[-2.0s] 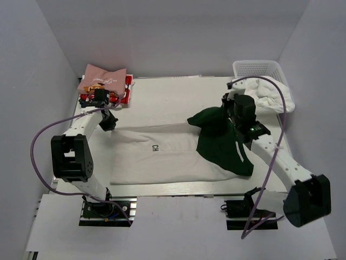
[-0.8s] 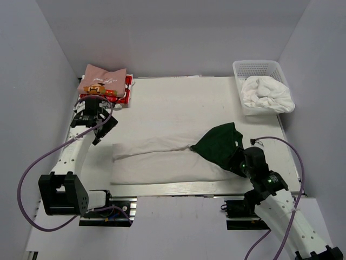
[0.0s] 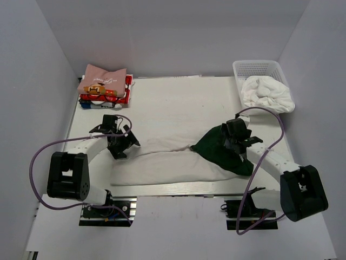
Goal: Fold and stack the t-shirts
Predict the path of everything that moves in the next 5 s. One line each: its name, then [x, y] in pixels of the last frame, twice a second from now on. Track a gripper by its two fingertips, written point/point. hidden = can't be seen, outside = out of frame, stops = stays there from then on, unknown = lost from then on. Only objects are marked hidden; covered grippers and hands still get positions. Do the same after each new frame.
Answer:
robot's left gripper: [126, 155]/[139, 145] [124, 156]/[137, 146] [123, 157]/[136, 146] [122, 157]/[136, 147] [122, 157]/[136, 147] [122, 157]/[135, 147] [122, 158]/[135, 147] [119, 160]/[133, 149] [121, 151]/[135, 141] [122, 156]/[136, 146] [123, 156]/[136, 145]
robot's right gripper: [221, 140]/[237, 144] [222, 134]/[228, 135] [228, 136]/[228, 136] [223, 138]/[233, 140] [228, 140]/[228, 140] [232, 152]/[232, 152] [231, 151]/[239, 155] [222, 138]/[239, 143] [219, 136]/[234, 140] [220, 136]/[220, 136] [229, 141]/[229, 141]

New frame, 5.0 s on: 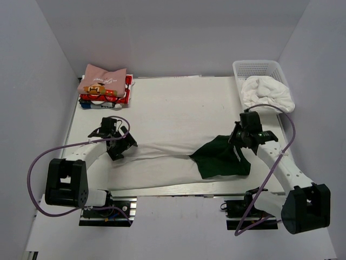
white and green t-shirt: [179, 162] [179, 165] [179, 164] [180, 164] [176, 152] [174, 147] [172, 146] [174, 140] [182, 133] stops
robot's left gripper: [123, 156]/[136, 145] [123, 158]/[136, 147] [122, 159]/[135, 148] [123, 153]/[137, 143] [125, 163]/[139, 153] [130, 149]/[145, 142] [141, 169]/[157, 168] [158, 177]/[174, 177] [176, 163]/[192, 166] [151, 183]/[168, 184] [165, 183]/[167, 183]
robot's right gripper: [229, 141]/[229, 141] [228, 155]/[233, 158] [225, 130]/[240, 137] [211, 138]/[225, 143] [202, 116]/[215, 120] [196, 98]/[209, 98] [205, 124]/[219, 127] [189, 100]/[202, 103] [190, 93]/[203, 93] [200, 151]/[215, 153] [193, 181]/[204, 183]

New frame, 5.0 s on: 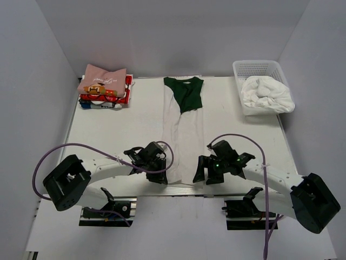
white and green t-shirt: [183, 132] [183, 130] [183, 118] [183, 113] [183, 112] [183, 110] [180, 104] [179, 102] [178, 102] [176, 115] [175, 130]
robot's left gripper: [164, 183]/[168, 183] [166, 186]/[166, 186] [171, 143]/[171, 143] [172, 117]/[172, 117] [164, 115]/[177, 112] [149, 124]/[165, 120] [145, 134]/[161, 130] [146, 124]/[161, 122] [152, 126]/[157, 125] [155, 142]/[155, 142] [153, 137]/[153, 137]
robot's right gripper: [193, 181]/[206, 183] [197, 183]/[197, 183] [195, 144]/[195, 144] [196, 118]/[196, 118] [188, 113]/[201, 116] [175, 120]/[186, 121] [167, 96]/[178, 97] [183, 114]/[195, 116] [184, 127]/[195, 130] [192, 141]/[192, 141] [197, 144]/[197, 144]

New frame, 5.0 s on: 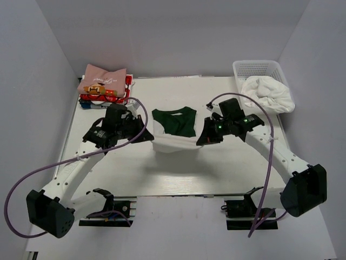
white and green t-shirt: [175, 130] [175, 128] [176, 121] [177, 116] [177, 116] [177, 116] [179, 115] [183, 114] stops
robot's left gripper: [153, 137]/[153, 137] [152, 110]/[152, 110] [154, 99]/[155, 98] [147, 99]/[161, 94] [150, 99]/[161, 97] [160, 101]/[160, 101] [160, 96]/[160, 96] [166, 100]/[166, 100] [154, 96]/[167, 95] [177, 99]/[186, 102] [179, 124]/[184, 128]
robot's right gripper: [197, 144]/[197, 144] [195, 119]/[195, 119] [191, 102]/[192, 102] [189, 93]/[201, 96] [189, 106]/[200, 102] [189, 99]/[191, 98] [195, 98]/[195, 98] [201, 103]/[201, 103] [202, 100]/[215, 101] [192, 92]/[204, 93] [194, 95]/[204, 100]

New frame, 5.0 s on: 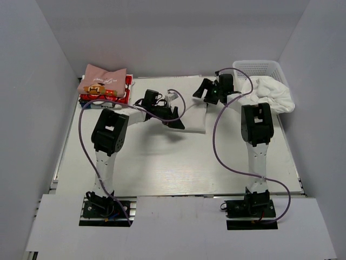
white and green t-shirt: [185, 115] [184, 115] [185, 114] [186, 115] [189, 117] [173, 113] [139, 90] [116, 78] [107, 79] [102, 74] [100, 74]
robot's left gripper: [179, 124]/[184, 128] [167, 99]/[178, 105] [159, 107]/[171, 109] [166, 107]/[176, 109] [174, 116]/[176, 116] [164, 107]/[164, 108] [133, 81]/[134, 82] [106, 67]/[107, 68] [91, 75]/[92, 75] [85, 70]/[86, 71] [75, 65]/[90, 70]
robot's right gripper: [194, 95]/[204, 100] [193, 87]/[204, 89] [189, 118]/[196, 122] [190, 112]/[198, 114] [194, 107]/[203, 107] [206, 114]/[219, 115] [209, 118]/[222, 118] [208, 119]/[221, 120] [202, 112]/[215, 113] [198, 113]/[211, 115] [198, 114]/[211, 116]

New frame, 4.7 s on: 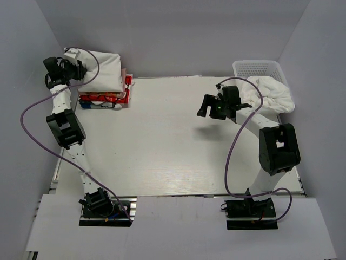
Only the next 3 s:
robot's left gripper: [81, 67]/[87, 69] [78, 70]/[93, 73] [74, 57]/[90, 58] [91, 78]/[102, 76] [91, 78]/[102, 75] [81, 68]/[97, 64] unknown

